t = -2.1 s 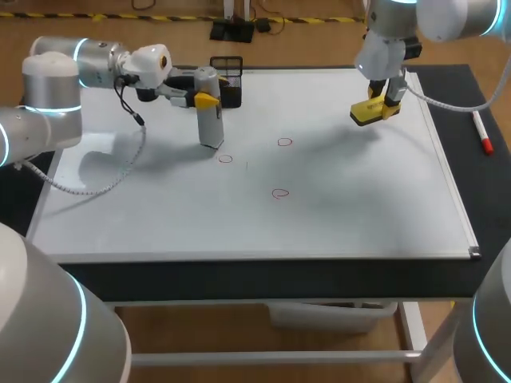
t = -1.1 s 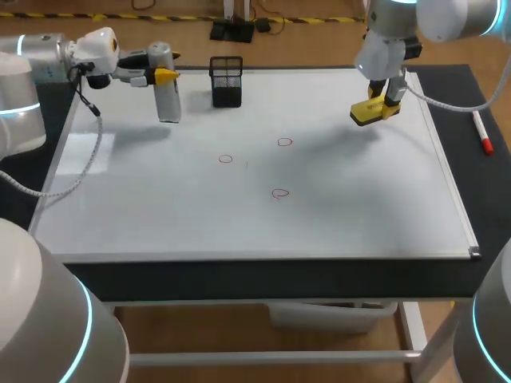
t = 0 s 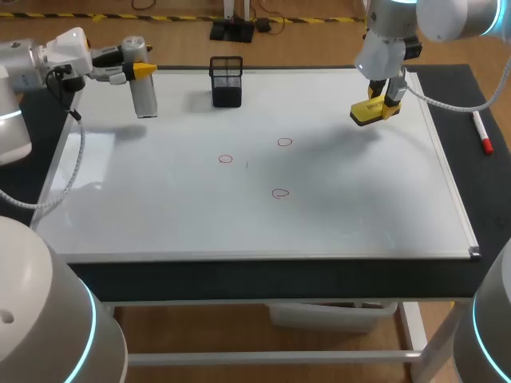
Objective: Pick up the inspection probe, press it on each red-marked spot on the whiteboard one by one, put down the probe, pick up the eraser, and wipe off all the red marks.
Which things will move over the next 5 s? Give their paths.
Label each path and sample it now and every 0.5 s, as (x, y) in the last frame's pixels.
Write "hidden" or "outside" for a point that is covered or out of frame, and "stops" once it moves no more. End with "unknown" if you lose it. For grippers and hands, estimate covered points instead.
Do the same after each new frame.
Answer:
yellow whiteboard eraser: (374, 110) (358, 111) (324, 116) (291, 124) (263, 133) (235, 143) (219, 151) (218, 154) (221, 154) (224, 155) (234, 148)
robot's right gripper: (381, 108) (368, 109) (334, 111) (294, 119) (260, 131) (234, 139) (222, 146) (219, 149) (221, 150) (227, 151) (242, 150)

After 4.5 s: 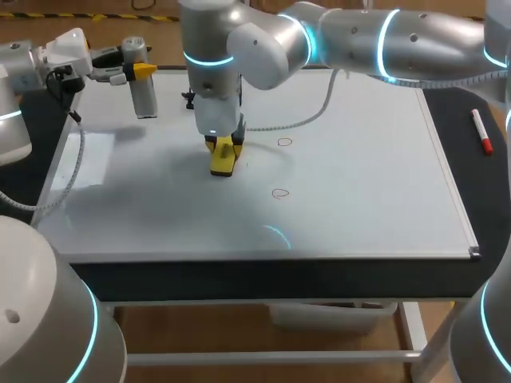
grey inspection probe: (141, 77) (141, 77) (141, 77) (141, 77) (141, 77) (141, 77) (141, 77) (141, 77) (141, 79) (170, 84) (206, 90)
yellow whiteboard eraser: (224, 155) (234, 148) (244, 141) (271, 134) (309, 126) (347, 119) (368, 120) stops
robot's left gripper: (147, 57) (147, 57) (147, 57) (147, 57) (147, 57) (147, 57) (147, 57) (147, 57) (147, 57) (172, 63) (215, 74)
robot's right gripper: (227, 151) (242, 150) (248, 146) (265, 124) (308, 115) (353, 116) (374, 118) (379, 118) stops

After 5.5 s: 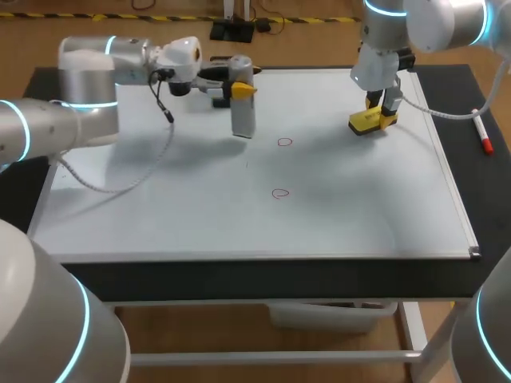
grey inspection probe: (242, 97) (265, 99) (277, 101) (281, 104) (282, 105) (283, 105) (282, 103) (273, 93) (243, 84) (208, 78) (176, 77)
robot's left gripper: (253, 78) (278, 80) (289, 84) (294, 86) (295, 88) (295, 88) (295, 87) (286, 75) (253, 65) (215, 59) (183, 58)

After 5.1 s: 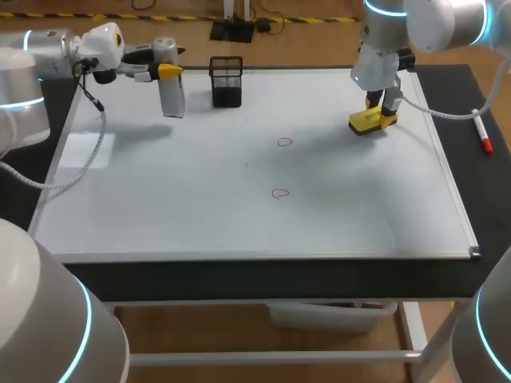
yellow whiteboard eraser: (372, 120) (369, 119) (355, 120) (326, 125) (297, 130) (278, 135) (274, 138) (276, 140) (282, 140) (296, 139) (303, 132)
robot's left gripper: (178, 57) (167, 58) stops
robot's right gripper: (379, 118) (379, 118) (360, 118) (322, 121) (295, 125) (279, 132) (275, 135) (277, 137) (285, 137) (300, 136) (308, 127)

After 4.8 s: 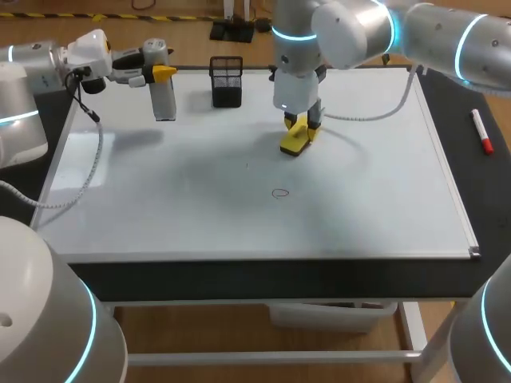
yellow whiteboard eraser: (299, 136) (308, 127) (288, 128) (271, 137) (272, 140) (280, 140) (289, 140) (297, 139) (311, 126) (323, 123) (306, 128)
robot's right gripper: (303, 133) (312, 123) (292, 124) (274, 133) (274, 137) (280, 137) (292, 137) (301, 136) (316, 123) (337, 117) (306, 126)

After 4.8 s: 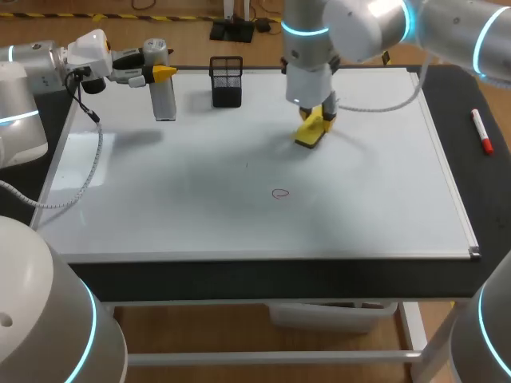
yellow whiteboard eraser: (315, 128) (293, 129) (280, 134) (282, 137) (292, 137) (304, 135) (317, 128) (333, 115) (352, 100) (356, 96) (359, 93)
robot's right gripper: (318, 124) (294, 125) (283, 129) (286, 134) (296, 134) (306, 134) (322, 124) (342, 109) (358, 98) (366, 92) (365, 91)

